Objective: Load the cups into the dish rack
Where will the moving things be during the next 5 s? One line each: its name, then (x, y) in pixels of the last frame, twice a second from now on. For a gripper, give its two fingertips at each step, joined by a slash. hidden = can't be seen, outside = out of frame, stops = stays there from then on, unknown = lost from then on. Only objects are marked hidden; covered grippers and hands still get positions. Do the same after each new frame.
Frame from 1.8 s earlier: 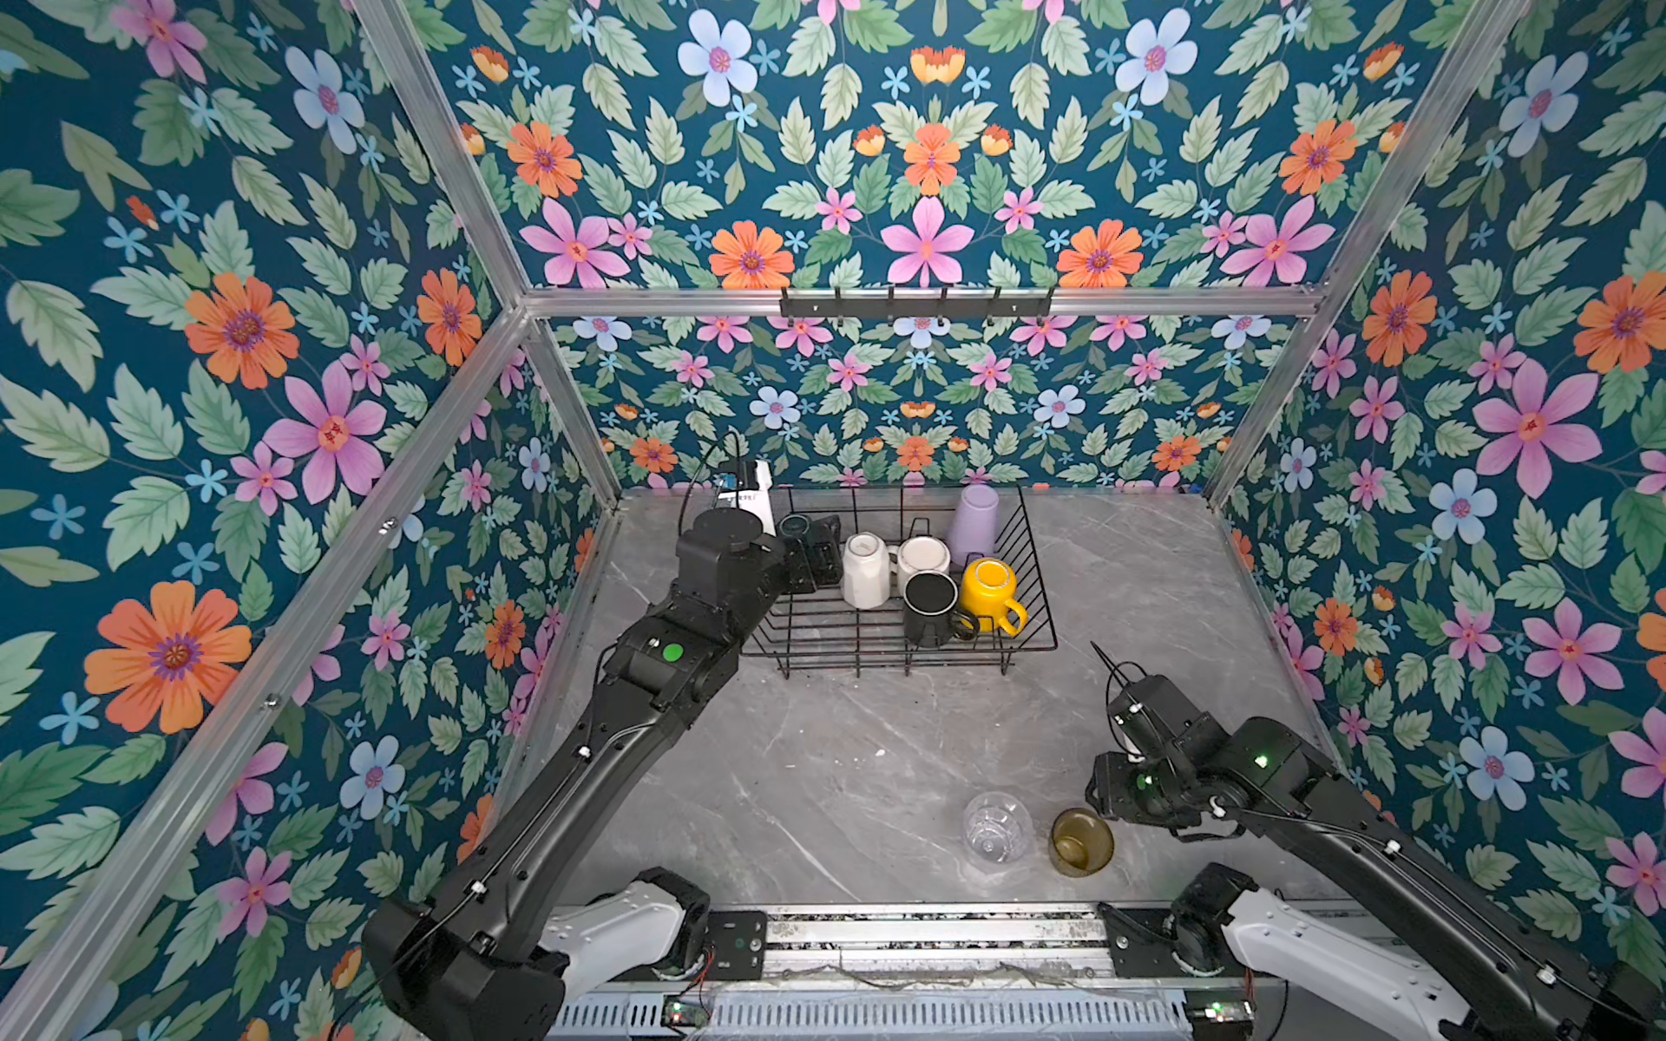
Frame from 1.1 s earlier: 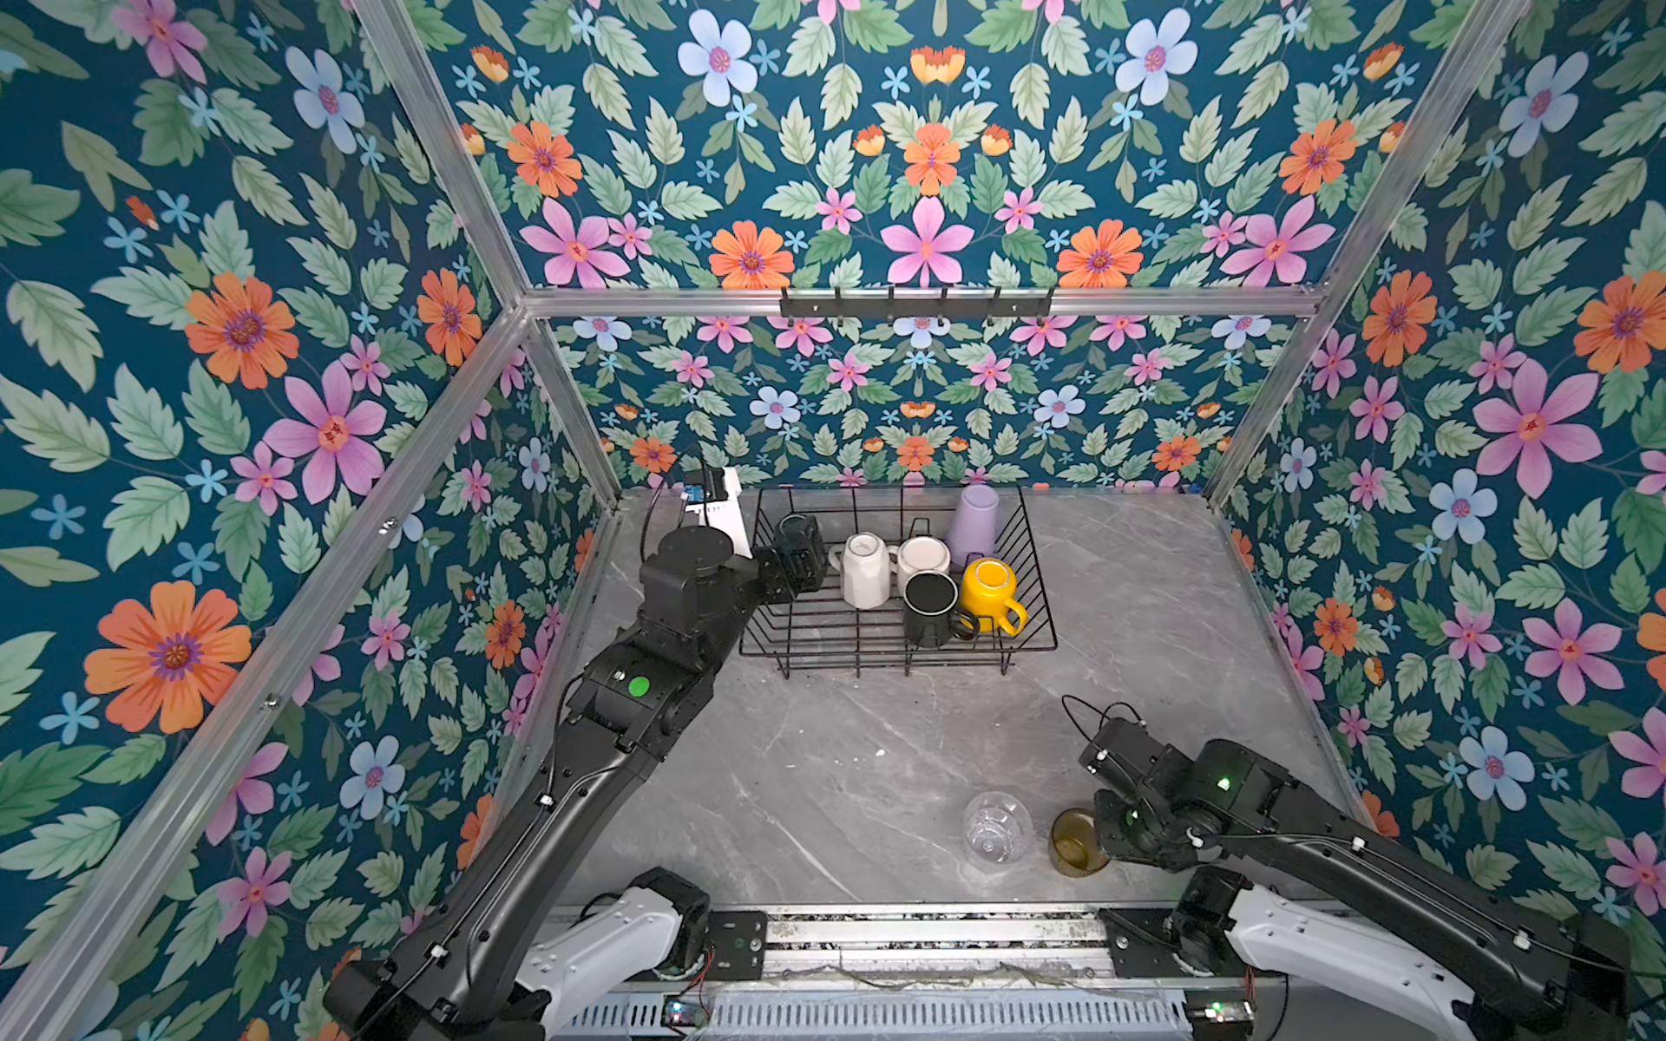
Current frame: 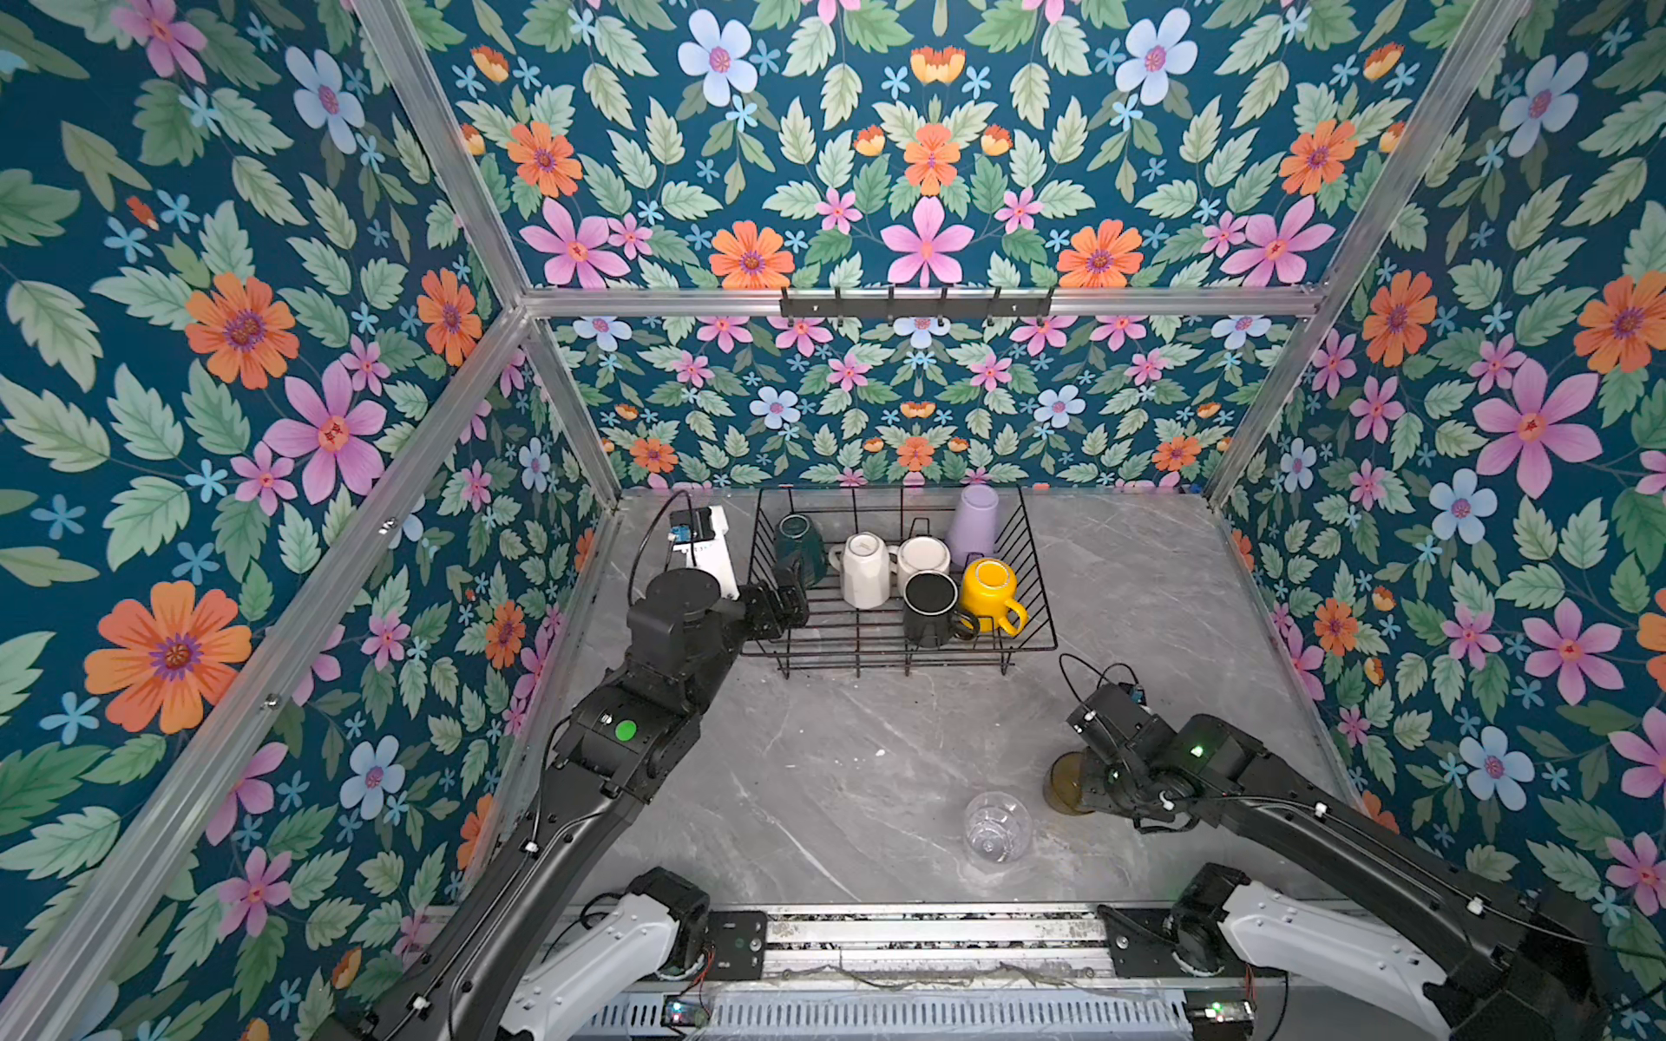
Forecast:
amber glass cup: (1073, 783) (1052, 710) (1000, 665) (953, 632) (911, 653) (882, 651) (872, 648) (869, 645) (867, 645) (860, 613) (838, 581)
robot's left gripper: (727, 563)/(800, 556) (787, 588)/(848, 604) (872, 626)/(901, 677) (881, 629)/(905, 684) (887, 629)/(907, 684) (888, 630)/(906, 686) (891, 629)/(906, 677) (891, 634)/(902, 666) (884, 626)/(899, 666) (865, 602)/(892, 634) (824, 579)/(865, 590)
robot's right gripper: (1098, 793)/(1101, 793) (1073, 719)/(1075, 719) (1017, 668)/(1019, 669) (972, 637)/(973, 638) (928, 653)/(928, 654) (897, 652)/(898, 653) (885, 653)/(885, 654) (882, 655)/(882, 655) (891, 647)/(895, 658) (951, 630)/(977, 644) (984, 634)/(1027, 648)

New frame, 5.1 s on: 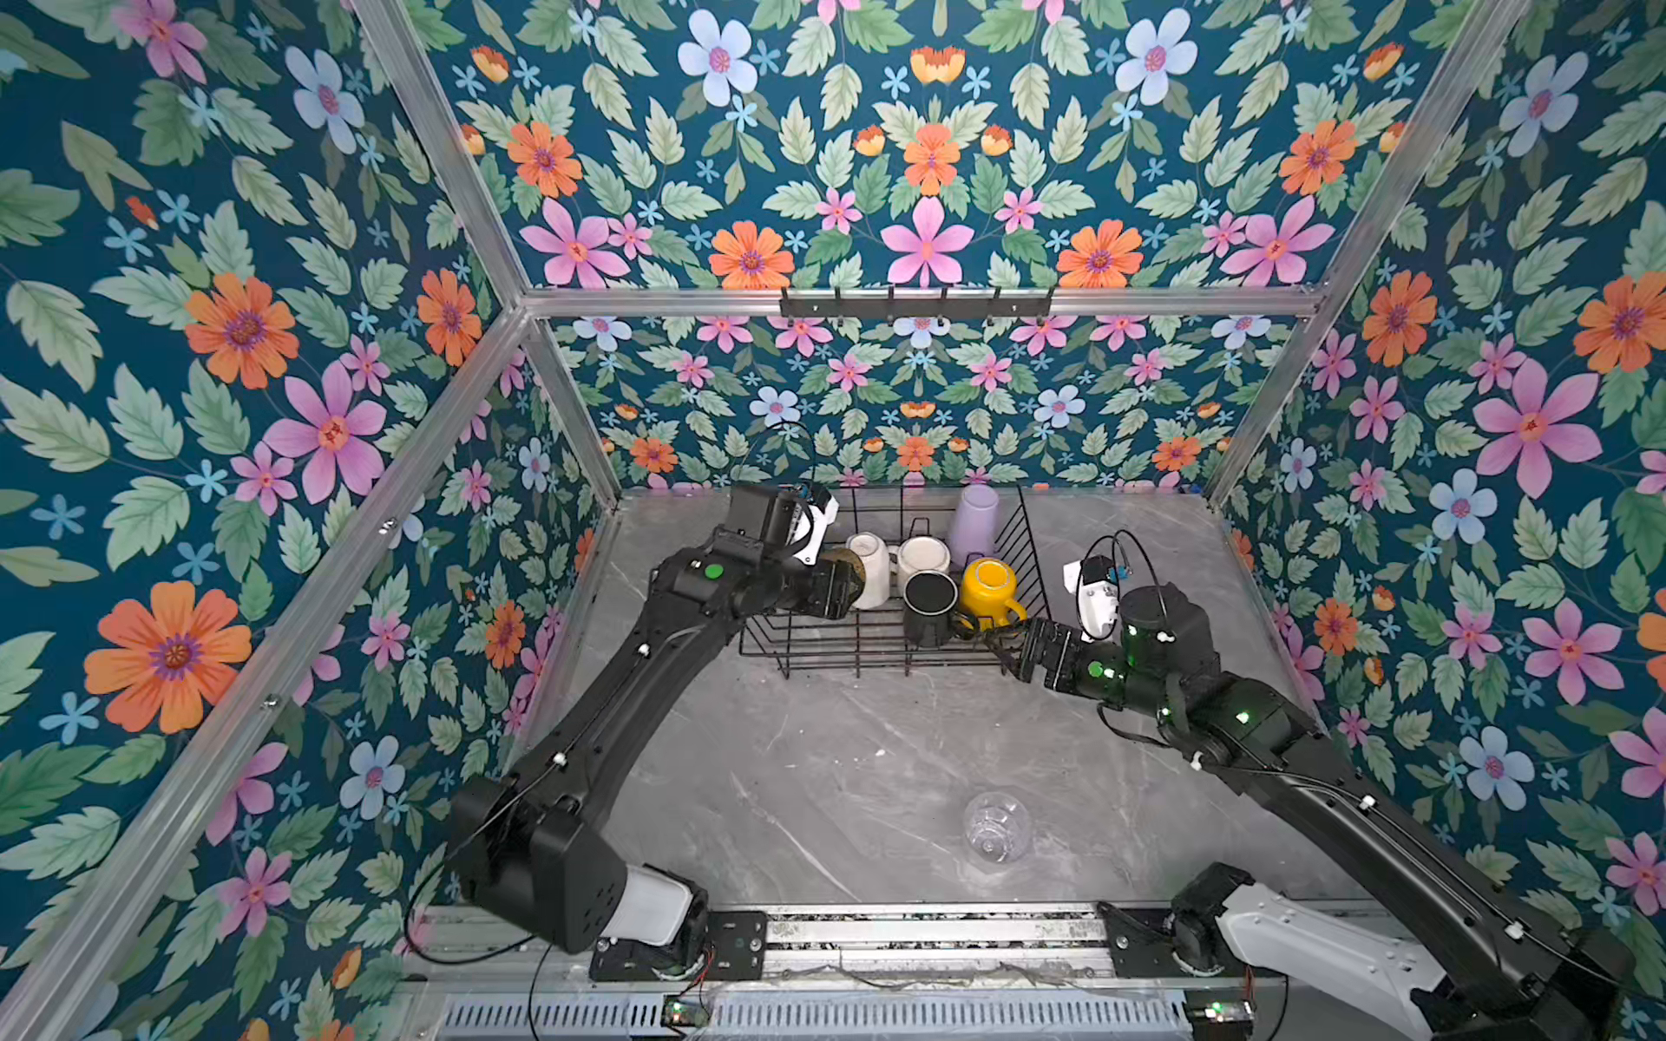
amber glass cup: (833, 575) (820, 589) (807, 604) (803, 615) stops
clear glass cup: (997, 828) (997, 828) (997, 828) (997, 828) (997, 828) (997, 828) (997, 828) (997, 828) (997, 828) (991, 817) (977, 795)
robot's left gripper: (819, 578)/(861, 587) (797, 592)/(840, 601) (788, 610)/(828, 619) (782, 621)/(821, 629) (780, 625)/(825, 634) (775, 620)/(827, 630) (764, 577)/(822, 585) (719, 564)/(790, 562) (678, 594)/(751, 582) (675, 612)/(745, 596) (684, 611)/(753, 598)
robot's right gripper: (986, 635)/(1029, 649) (991, 638)/(1036, 650) (993, 641)/(1038, 653) (993, 643)/(1039, 655) (993, 644)/(1040, 656) (993, 646)/(1040, 657) (1001, 703)/(1048, 705) (1014, 788)/(1054, 783) (1015, 825)/(1044, 821) (1003, 816)/(1017, 813) (994, 796)/(997, 796)

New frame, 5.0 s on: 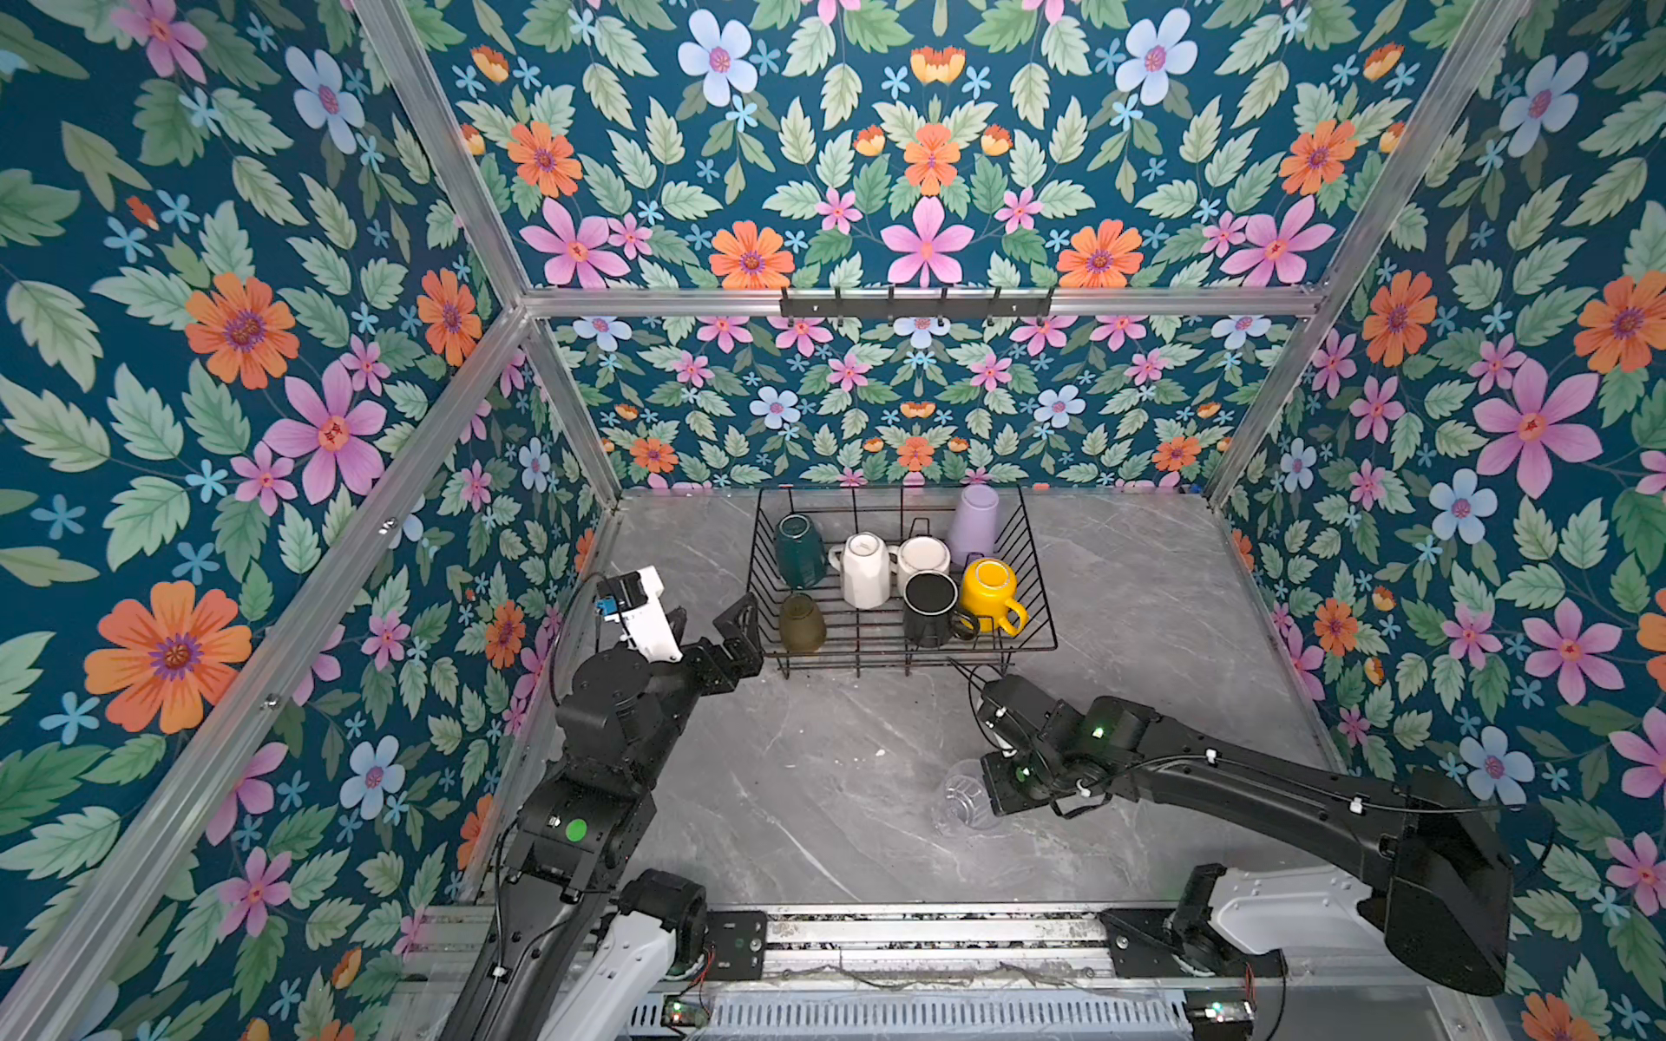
clear glass cup: (976, 794) (932, 739) (901, 671) (889, 658) (865, 656) (848, 656) stops
robot's left gripper: (687, 611)/(755, 598) (777, 610)/(827, 633) (824, 627)/(855, 673) (832, 632)/(862, 674) (839, 635)/(866, 679) (844, 636)/(867, 679) stops
robot's right gripper: (992, 795)/(995, 794) (959, 745)/(962, 746) (921, 684)/(922, 686) (907, 666)/(908, 668) (882, 664)/(882, 665) (862, 667)/(862, 669) stops

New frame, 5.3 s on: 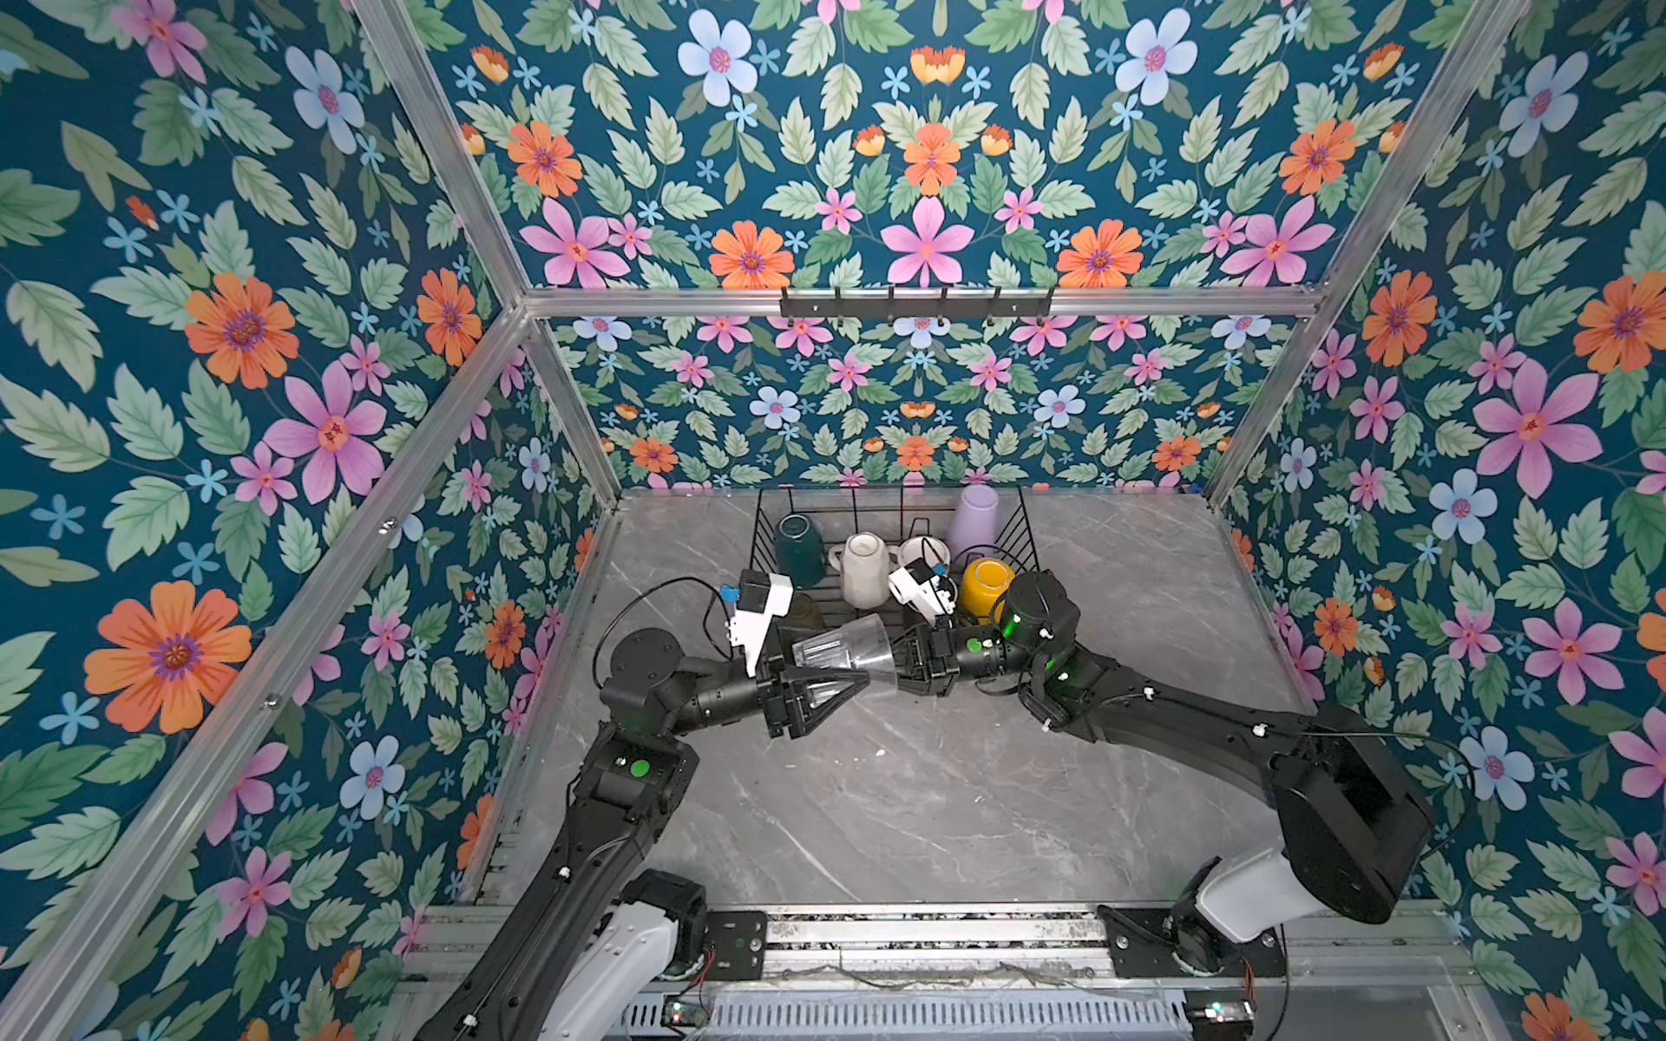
clear glass cup: (843, 656) (846, 656) (842, 645) (828, 617) (822, 584) (829, 573) (846, 578) (864, 593) (869, 606) stops
robot's left gripper: (853, 639)/(866, 674) (852, 635)/(867, 671) (850, 624)/(866, 660) (837, 597)/(865, 622) (819, 580)/(858, 588) (807, 573)/(852, 576) (831, 582)/(878, 589) (840, 591)/(885, 603) (845, 612)/(887, 626) stops
robot's right gripper: (857, 666)/(857, 667) (857, 665)/(857, 667) (868, 654)/(869, 665) (959, 621)/(974, 638) (1008, 635)/(1046, 652) (1016, 638)/(1057, 655) (1016, 644)/(1058, 660) stops

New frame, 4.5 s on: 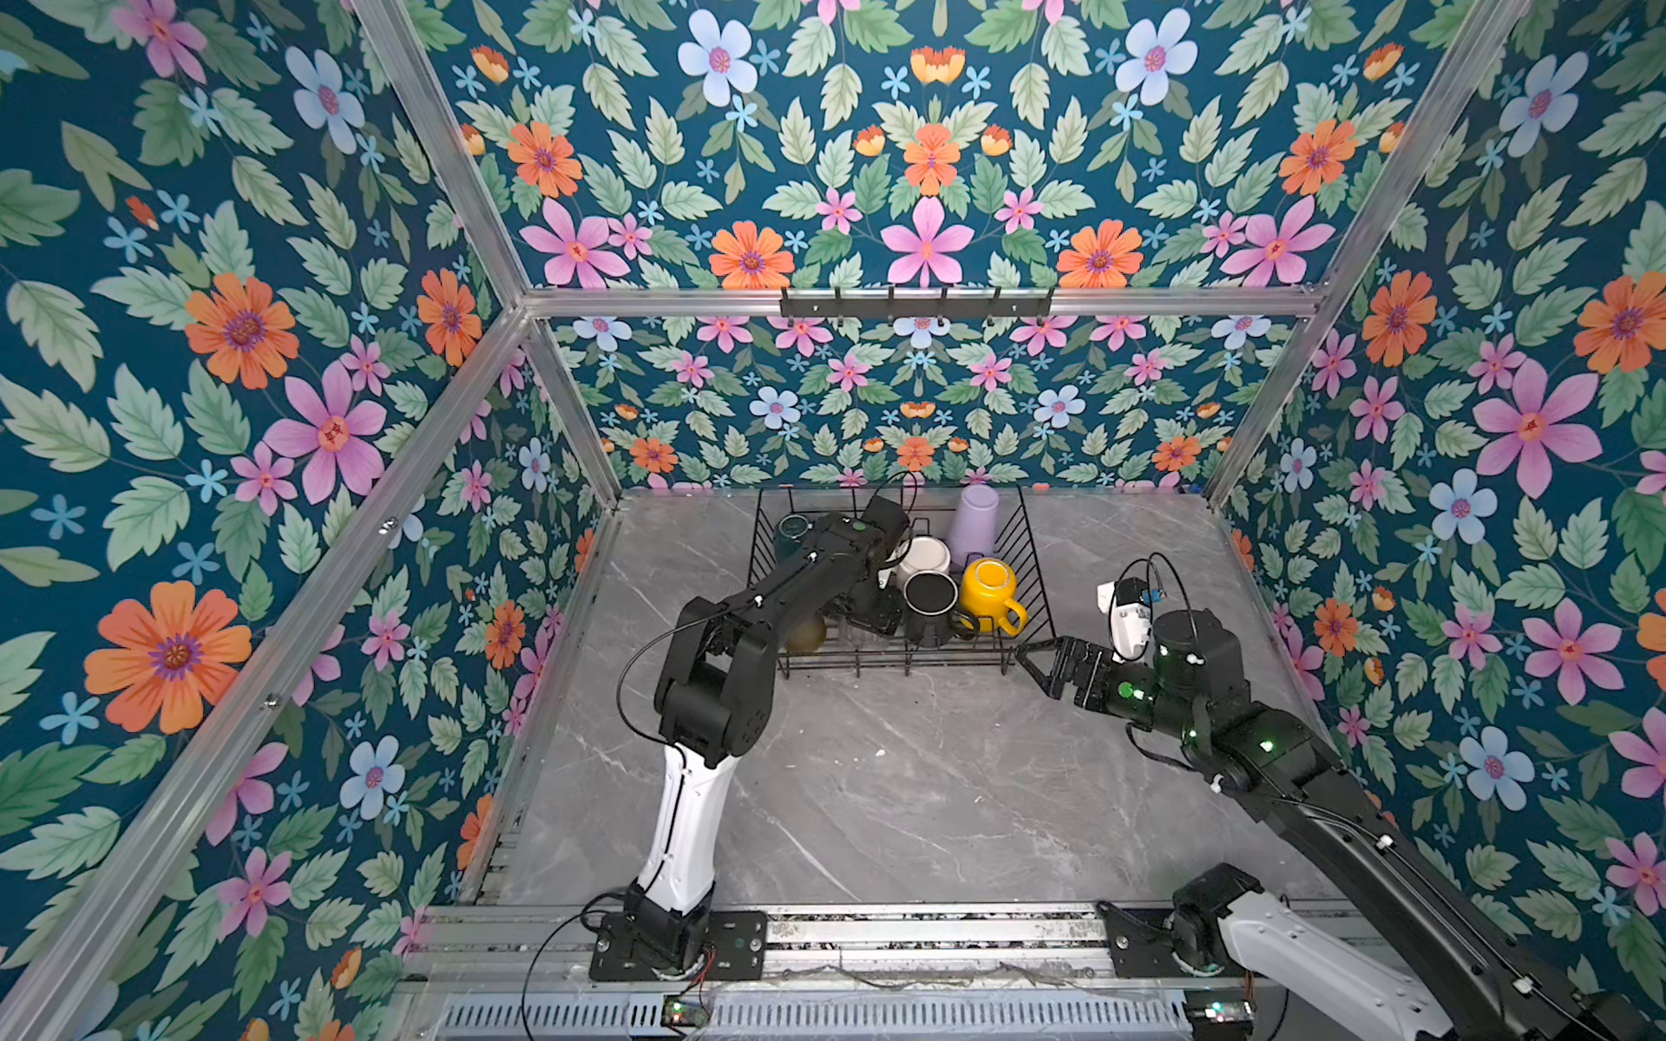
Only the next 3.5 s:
robot's left gripper: (845, 617)/(887, 632) (838, 617)/(889, 634) (831, 592)/(889, 608) (755, 564)/(826, 574) (650, 665)/(725, 651) (616, 685)/(685, 658) (625, 659)/(692, 638) (640, 634)/(704, 618)
robot's right gripper: (1017, 651)/(1061, 666) (1017, 652)/(1061, 666) (1017, 651)/(1061, 665) (1018, 651)/(1066, 661) (1090, 662)/(1154, 674) (1112, 655)/(1178, 662) (1108, 639)/(1172, 645) (1106, 639)/(1169, 645)

